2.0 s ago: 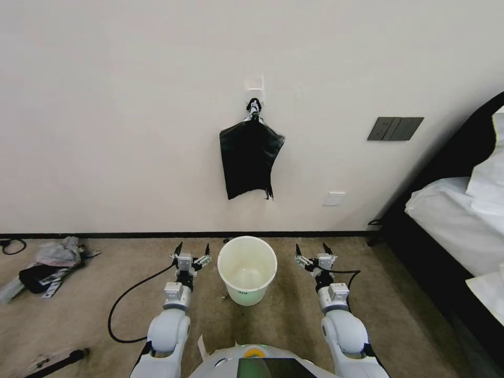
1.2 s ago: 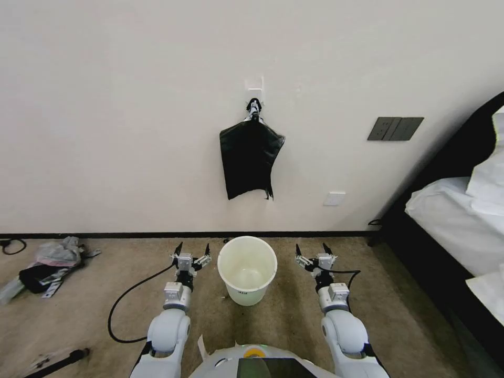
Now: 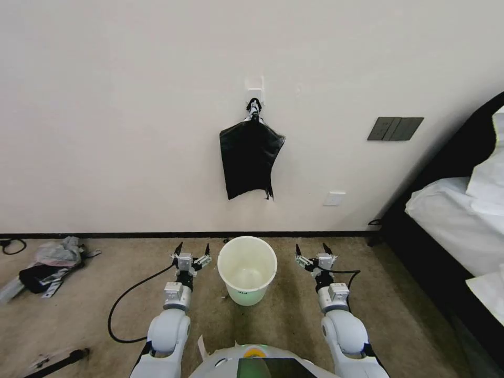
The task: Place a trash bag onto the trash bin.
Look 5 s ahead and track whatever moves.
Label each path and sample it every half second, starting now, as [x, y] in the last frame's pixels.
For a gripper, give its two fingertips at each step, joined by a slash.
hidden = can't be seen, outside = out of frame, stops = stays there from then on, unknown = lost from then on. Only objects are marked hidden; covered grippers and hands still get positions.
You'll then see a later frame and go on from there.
robot's left gripper: [183, 243]/[208, 244] [183, 243]/[208, 244] [179, 236]/[209, 238] [176, 232]/[207, 234] [173, 233]/[205, 235] [168, 235]/[200, 237] [166, 235]/[199, 235] stops
robot's right gripper: [323, 244]/[298, 245] [323, 244]/[298, 245] [327, 240]/[297, 241] [336, 236]/[301, 235] [311, 222]/[282, 224] [271, 185]/[250, 185] [250, 156]/[230, 151] [259, 136]/[243, 125] [263, 120]/[246, 107] [258, 118]/[240, 108] [256, 115]/[249, 111]

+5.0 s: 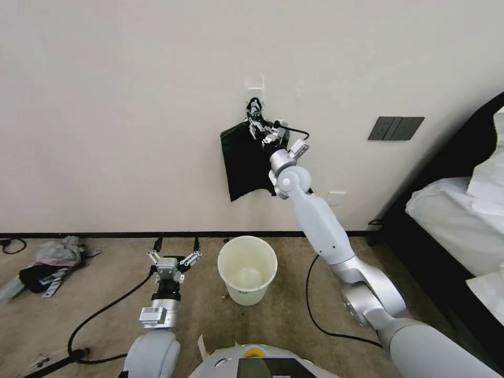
robot's right gripper: [256, 115]/[249, 111] [256, 118]/[249, 114] [255, 116]/[253, 115] [255, 118]/[254, 118] [250, 143]/[250, 143] [253, 169]/[253, 169] [255, 193]/[255, 193] [251, 215]/[251, 215] [249, 225]/[249, 225] [259, 210]/[257, 211] [262, 175]/[245, 185]

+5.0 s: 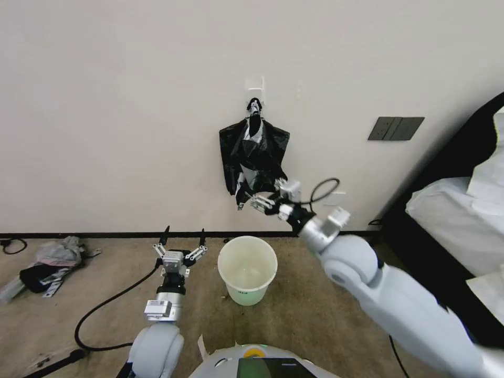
robot's left gripper: [169, 227]/[203, 229] [170, 227]/[203, 229] [171, 227]/[204, 229] [170, 226]/[203, 227] [169, 225]/[203, 225] [176, 197]/[209, 202] [206, 155]/[235, 173] [233, 152]/[256, 174] [241, 148]/[254, 160] [244, 154]/[245, 155] [232, 154]/[233, 154]
robot's right gripper: [262, 175]/[245, 185] [243, 156]/[215, 174] [244, 155]/[218, 171] [255, 163]/[241, 172] [258, 163]/[256, 164] [260, 160]/[260, 160] [266, 158]/[266, 158] [269, 156]/[269, 156] [269, 157]/[269, 157] [270, 159]/[270, 159] [273, 164]/[273, 164]

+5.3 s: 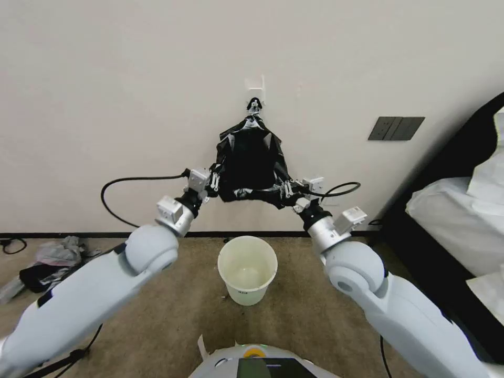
black trash bag: [250, 167] [250, 191] [252, 216] [258, 227] [254, 238] [251, 250] [249, 261] [246, 272] [244, 277] stops
robot's left gripper: [224, 160]/[224, 160] [226, 178]/[227, 178] [231, 192]/[231, 192] [237, 210]/[237, 210] [236, 228]/[236, 228] [227, 242]/[227, 242] [223, 257]/[223, 257] [220, 264]/[220, 264] [215, 271]/[215, 271] [214, 273]/[214, 273] [215, 268]/[216, 269]
robot's right gripper: [277, 169]/[277, 169] [279, 190]/[279, 190] [279, 213]/[279, 213] [286, 226]/[286, 226] [280, 239]/[280, 239] [272, 259]/[272, 259] [277, 269]/[277, 269] [273, 279]/[273, 279] [273, 283]/[273, 283] stops

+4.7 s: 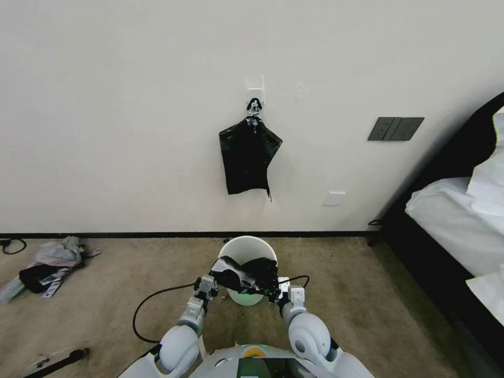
robot's left gripper: [215, 270]/[216, 270] [213, 268]/[215, 268] [208, 269]/[220, 272] [198, 271]/[222, 278] [191, 267]/[216, 274] [185, 261]/[210, 267] [168, 249]/[197, 250] [152, 254]/[186, 253] [154, 262]/[188, 261] [143, 265]/[179, 264] [138, 264]/[175, 262]
robot's right gripper: [273, 285]/[273, 285] [273, 285]/[272, 285] [278, 284]/[267, 284] [287, 288]/[264, 290] [294, 290]/[269, 296] [295, 284]/[270, 291] [295, 248]/[270, 261] [286, 236]/[269, 249] [262, 231]/[250, 246] [250, 235]/[244, 248] [248, 238]/[246, 242]

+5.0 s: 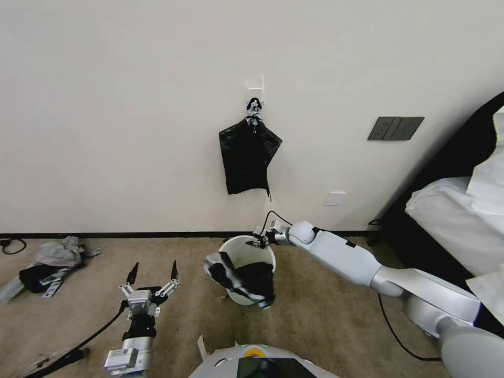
black trash bag: [241, 280] [243, 277] [245, 274] [247, 271] [241, 273] stops
pale green trash bin: [246, 269] [250, 266] [254, 264] [258, 261] [253, 268] stops
robot's left gripper: [138, 264]/[175, 262] [138, 264]/[175, 261] [141, 261]/[175, 256] [149, 252]/[181, 248] [148, 254]/[180, 250] [149, 254]/[181, 251] [150, 253]/[181, 249] [145, 253]/[176, 249] [146, 251]/[177, 247] [151, 250]/[181, 247] [154, 250]/[184, 247]
robot's right gripper: [248, 238]/[246, 242] [248, 240]/[247, 242] [260, 235]/[259, 235] [279, 241]/[278, 241] [280, 256]/[279, 256] [282, 260]/[281, 259] [289, 249]/[279, 249] [269, 239]/[247, 242] [245, 256]/[222, 258] [236, 258]/[222, 259] [231, 259]/[230, 259]

